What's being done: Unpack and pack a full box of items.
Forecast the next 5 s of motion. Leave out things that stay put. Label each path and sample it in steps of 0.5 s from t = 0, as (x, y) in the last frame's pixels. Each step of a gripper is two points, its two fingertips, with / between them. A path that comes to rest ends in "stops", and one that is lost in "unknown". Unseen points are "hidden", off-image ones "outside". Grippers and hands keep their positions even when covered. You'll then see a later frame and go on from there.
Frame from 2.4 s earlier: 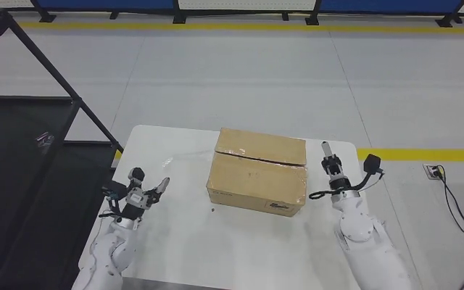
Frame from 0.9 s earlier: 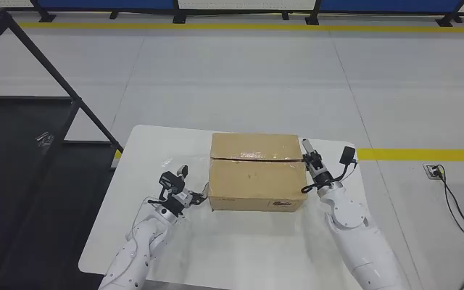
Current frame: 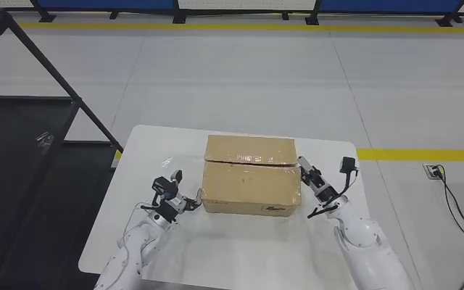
clear packing tape strip: (182, 159) (182, 159) (182, 159) (181, 157) (180, 154) (178, 155) (176, 160) (177, 167) (180, 171) (176, 170) (170, 167)
robot's left gripper: (177, 169)/(209, 192) (143, 168)/(180, 180) (143, 160)/(179, 169) (142, 151)/(177, 158) (120, 146)/(160, 143) (113, 152)/(154, 147) (112, 166)/(153, 160) (120, 175)/(159, 171) (132, 178)/(170, 178) (120, 177)/(159, 174) (98, 183)/(137, 171)
robot's right gripper: (300, 157)/(300, 167) (316, 154)/(313, 166) (326, 160)/(322, 170) (333, 166)/(330, 176) (329, 165)/(327, 176) (327, 163)/(324, 174) (326, 162)/(323, 173) (325, 162)/(322, 172) (322, 163)/(319, 172) (325, 165)/(321, 174) (327, 164)/(323, 174)

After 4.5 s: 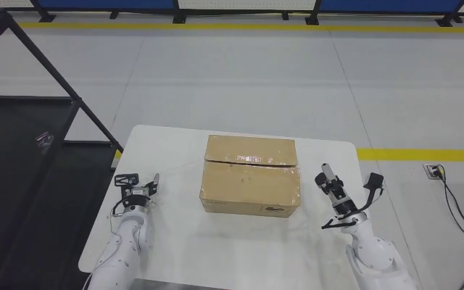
clear packing tape strip: (176, 170) (170, 167) (168, 168) (165, 170) (162, 172) (161, 172) (168, 170) (173, 167) (175, 164) (168, 158) (169, 161)
robot's left gripper: (120, 177)/(159, 174) (98, 183)/(137, 171) (105, 185)/(143, 174) (94, 192)/(133, 177) (89, 201)/(127, 182) (87, 202)/(125, 182) (99, 183)/(139, 172) (137, 164)/(171, 176) (121, 156)/(160, 162) (92, 161)/(134, 155) (94, 167)/(132, 155)

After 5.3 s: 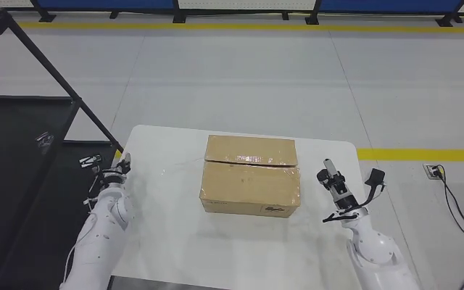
clear packing tape strip: (177, 165) (177, 166) (177, 166) (177, 166) (177, 165) (179, 163) (180, 158) (176, 154) (169, 156) (166, 162) (167, 167)
robot's left gripper: (92, 167)/(129, 154) (100, 157)/(138, 154) (128, 162)/(159, 171) (151, 173)/(166, 158) (168, 178)/(172, 154) (179, 176)/(178, 147) (178, 166)/(171, 137) (161, 155)/(151, 131) (142, 157)/(128, 135) (137, 167)/(121, 145) (138, 179)/(122, 160)
robot's right gripper: (327, 160)/(323, 171) (321, 152)/(317, 166) (325, 150)/(319, 165) (323, 156)/(318, 168) (321, 158)/(317, 170) (323, 158)/(319, 171) (326, 159)/(322, 171) (324, 159)/(320, 171) (322, 158)/(319, 170) (318, 157)/(316, 170) (314, 155)/(312, 167)

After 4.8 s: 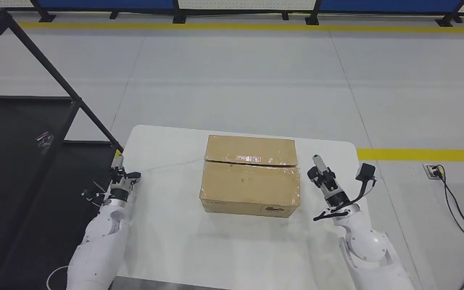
brown cardboard box: (250, 176) (250, 176) (250, 176) (250, 176) (251, 176) (250, 176) (249, 183) (249, 187) stops
clear packing tape strip: (166, 167) (169, 168) (173, 169) stops
robot's left gripper: (135, 175)/(119, 155) (135, 183)/(118, 164) (153, 180)/(143, 170) (166, 184)/(156, 175) (168, 183)/(156, 173) (182, 184)/(175, 175) (193, 210)/(199, 207) (192, 218)/(204, 215) (190, 219)/(204, 214) (191, 218)/(207, 214) (192, 217)/(208, 213)
robot's right gripper: (316, 156)/(314, 168) (311, 154)/(310, 166) (312, 148)/(311, 161) (310, 147)/(308, 159) (310, 157)/(299, 165) (316, 198)/(293, 190) (300, 228)/(288, 209) (316, 160)/(293, 173) (316, 147)/(293, 169) (301, 144)/(287, 173) (301, 112)/(288, 142)

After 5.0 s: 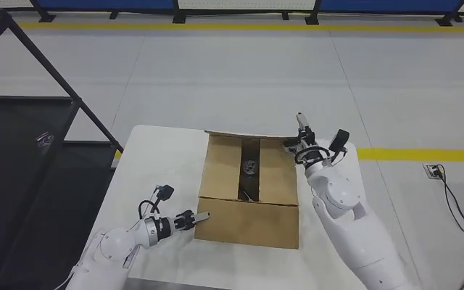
brown cardboard box: (249, 188) (249, 181) stops
robot's left gripper: (192, 217)/(208, 213) (194, 219)/(210, 215) (194, 216)/(210, 212) (194, 218)/(211, 214) (193, 219)/(209, 215) (194, 220)/(211, 218) (180, 203)/(189, 200) (178, 202)/(183, 198) (172, 196)/(172, 192) (173, 197)/(173, 196) (182, 203)/(191, 206)
robot's right gripper: (301, 112)/(288, 142) (282, 90)/(280, 120) (283, 90)/(280, 120) (280, 86)/(279, 119) (273, 99)/(273, 132) (269, 99)/(270, 132) (239, 110)/(244, 134) (236, 117)/(242, 139) (236, 147)/(244, 164) (226, 150)/(237, 170) (226, 130)/(226, 155)

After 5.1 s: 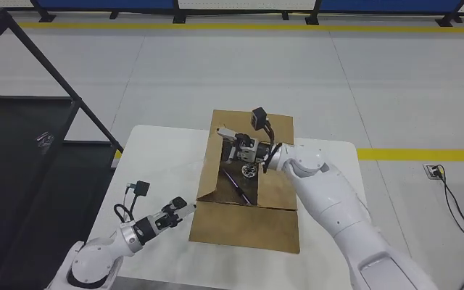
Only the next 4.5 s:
clear packing tape strip: (174, 170) (172, 172) (165, 172) (161, 173) stops
robot's left gripper: (183, 203)/(194, 206) (174, 189)/(193, 190) (167, 186)/(182, 182) (155, 191)/(169, 184) (145, 200)/(163, 189) (147, 198)/(164, 186) (150, 174)/(167, 175) (215, 171)/(227, 175) (239, 169)/(252, 168) (239, 179)/(260, 174)
robot's right gripper: (219, 128)/(221, 153) (192, 124)/(195, 148) (190, 127)/(191, 152) (210, 118)/(206, 143) (223, 123)/(216, 144) (229, 129)/(221, 147) (237, 127)/(227, 143) (316, 133)/(290, 138) (347, 142)/(316, 145) (342, 146)/(314, 150)

